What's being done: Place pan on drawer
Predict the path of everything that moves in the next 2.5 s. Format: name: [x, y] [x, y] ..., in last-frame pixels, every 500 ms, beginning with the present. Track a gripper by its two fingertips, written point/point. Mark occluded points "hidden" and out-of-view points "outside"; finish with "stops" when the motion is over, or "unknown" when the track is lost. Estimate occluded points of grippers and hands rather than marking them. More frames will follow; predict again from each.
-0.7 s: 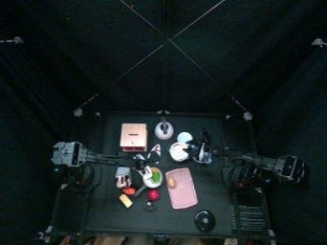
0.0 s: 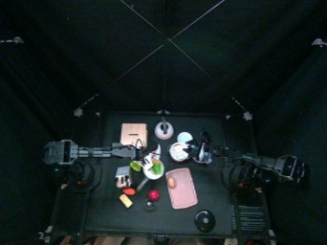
white pan with gray handle: [153, 171] [151, 156] [139, 139] [135, 136] [132, 135] [132, 135]
green toy pepper: [156, 168] [154, 154] [143, 136] [138, 133] [135, 132] [135, 132]
robot's left gripper: [149, 161]/[150, 162] [147, 147]/[148, 149] [136, 131]/[137, 132] [128, 129]/[129, 130] [127, 128]/[129, 129] [124, 126]/[132, 130]

